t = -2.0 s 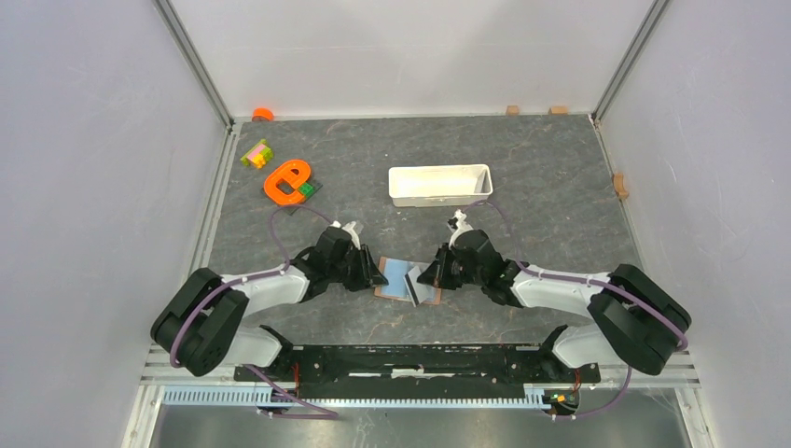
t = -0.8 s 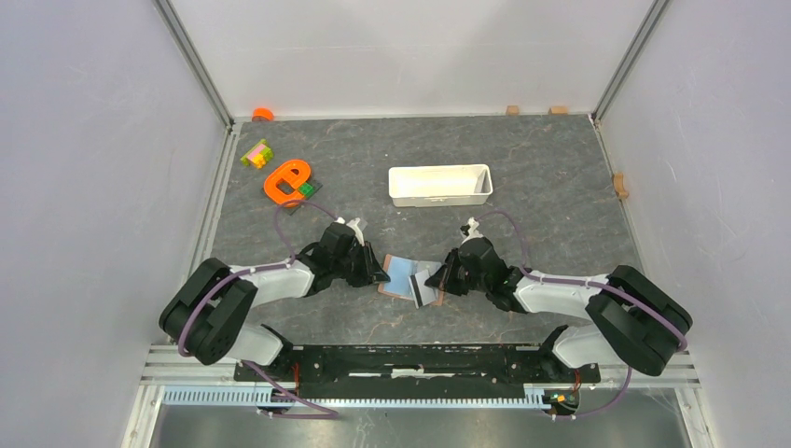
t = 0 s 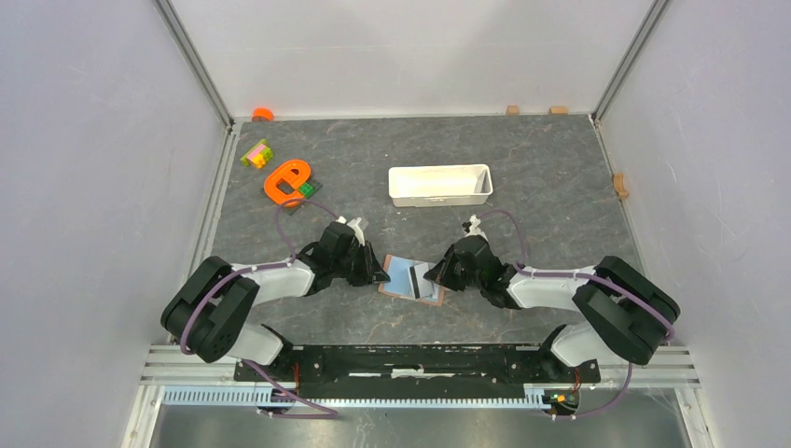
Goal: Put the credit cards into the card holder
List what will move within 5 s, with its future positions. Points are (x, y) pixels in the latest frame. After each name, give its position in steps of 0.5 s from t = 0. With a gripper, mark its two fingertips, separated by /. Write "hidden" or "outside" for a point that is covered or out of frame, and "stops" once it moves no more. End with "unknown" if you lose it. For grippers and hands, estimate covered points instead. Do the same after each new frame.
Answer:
silver credit card with black stripe: (423, 280) (420, 274) (419, 274) (420, 274) (419, 274) (416, 274) (414, 275) (412, 277) (410, 278) stops
robot's right gripper: (427, 275)/(427, 275) (423, 269)/(423, 269) (423, 269)/(423, 269) (423, 268)/(423, 268) (421, 267)/(421, 267) (417, 267)/(417, 267) (412, 269)/(412, 269) (417, 266)/(428, 267) (409, 277)/(418, 277) (399, 277)/(405, 277) (410, 278)/(419, 278)

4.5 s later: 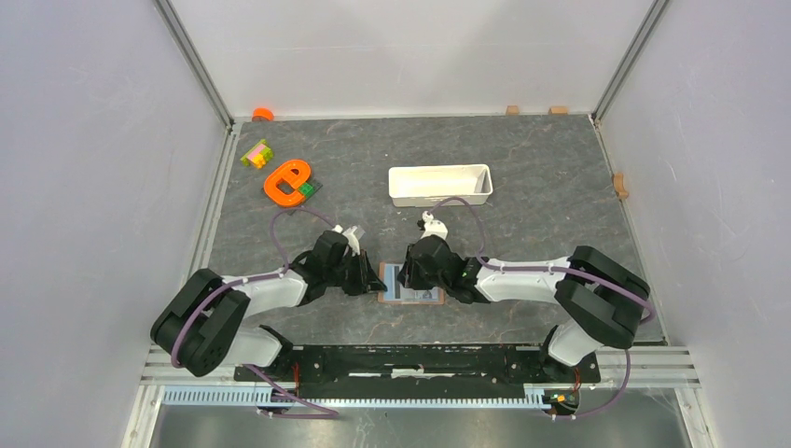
robot's right gripper: (399, 276)/(405, 276) (410, 278)/(419, 278) (403, 279)/(412, 280) (400, 282)/(405, 282) (399, 279)/(413, 278) (437, 269)/(459, 268) (459, 278)/(460, 278) (460, 273)/(460, 273) (456, 270)/(456, 270) (452, 268)/(452, 268) (447, 270)/(459, 269)

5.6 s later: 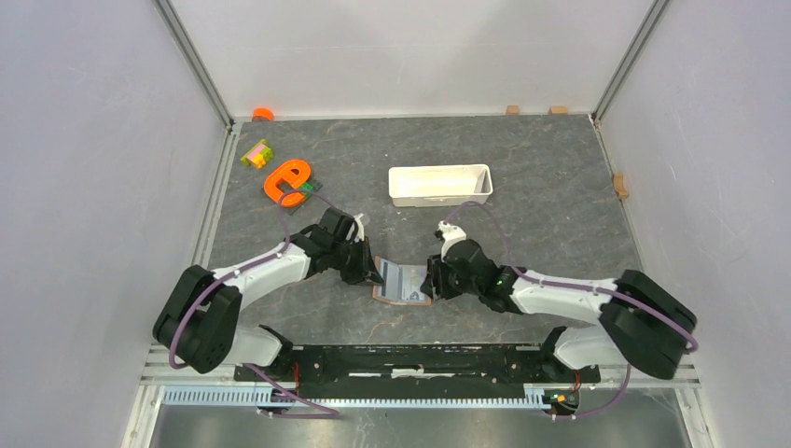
brown card holder with blue sleeves: (403, 281) (402, 281) (407, 280) (402, 281) (399, 281) (384, 285) (389, 286) (399, 281) (391, 283) stops
robot's left gripper: (382, 283)/(382, 283) (386, 283)/(386, 283) (396, 281)/(396, 281) (400, 279)/(401, 279) (395, 281)/(395, 281) (375, 286)/(375, 286) (375, 288)/(375, 288) (382, 282)/(382, 282) (369, 290)/(369, 290) stops
robot's right gripper: (422, 287)/(432, 283) (418, 288)/(424, 286) (417, 285)/(422, 284) (413, 282)/(418, 281) (409, 282)/(413, 281) (420, 290)/(430, 288) (410, 287)/(420, 283) (414, 282)/(426, 278) (410, 286)/(420, 284) (408, 287)/(414, 285) (406, 289)/(411, 288)

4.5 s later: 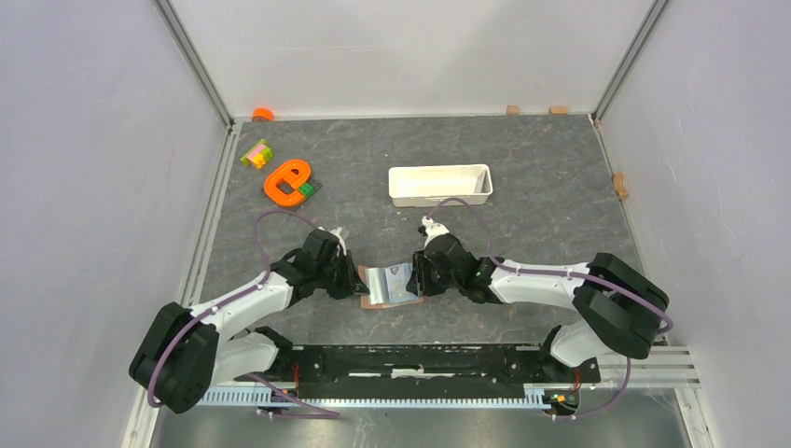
robot's left gripper: (368, 292)/(368, 292) (367, 292)/(367, 292) (367, 294)/(367, 294) (370, 293)/(370, 293) (370, 294)/(370, 294) (370, 294)/(370, 294) (370, 294)/(370, 294) (346, 294)/(362, 289) (347, 287)/(372, 278) (350, 284)/(376, 275) (343, 254)/(371, 248)
robot's right gripper: (408, 287)/(414, 285) (406, 289)/(411, 288) (399, 286)/(403, 285) (389, 287)/(393, 286) (386, 285)/(392, 283) (388, 284)/(391, 283) (393, 285)/(393, 285) (414, 288)/(418, 287) (415, 268)/(434, 262) (444, 182)/(467, 177) (474, 180)/(490, 180)

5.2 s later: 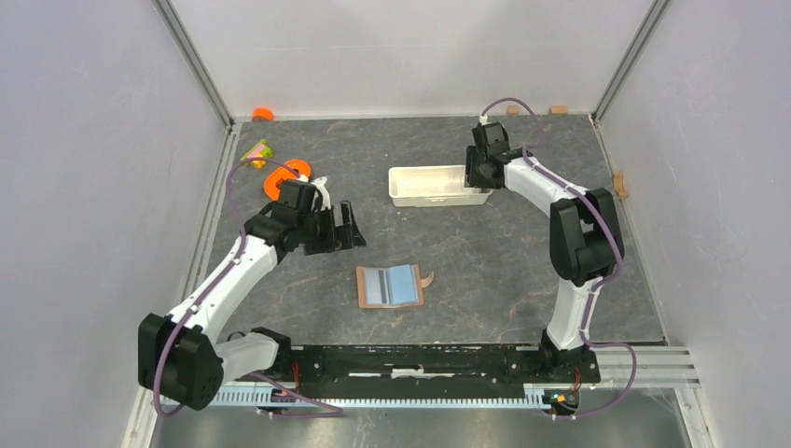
robot's right gripper: (471, 183)/(485, 183) (471, 185)/(482, 186) (470, 175)/(480, 177) (471, 177)/(482, 180) (479, 177)/(488, 178) (478, 174)/(491, 174) (466, 178)/(492, 176) (479, 186)/(505, 184) (486, 193)/(510, 193) stops

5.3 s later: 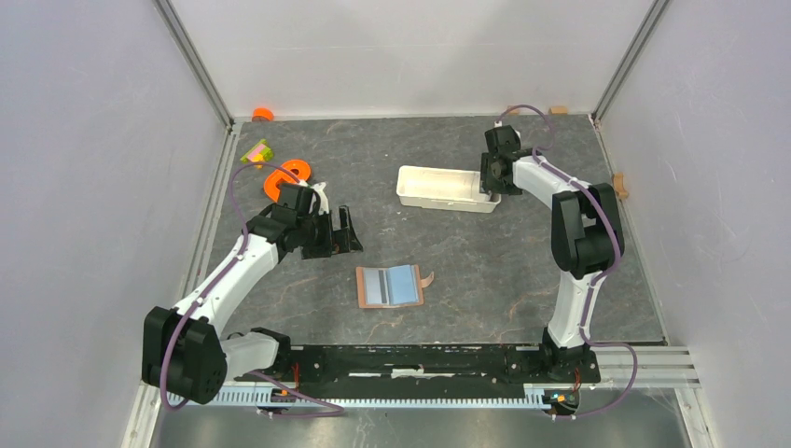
robot's right gripper: (491, 191)/(511, 192) (495, 188)/(513, 189) (500, 187)/(511, 188) (503, 189)/(511, 190) (505, 188)/(513, 188) (508, 188)/(513, 188) (512, 186)/(512, 186) (514, 183)/(514, 183) (509, 185)/(510, 185) (503, 185)/(519, 185) (495, 194)/(519, 195)

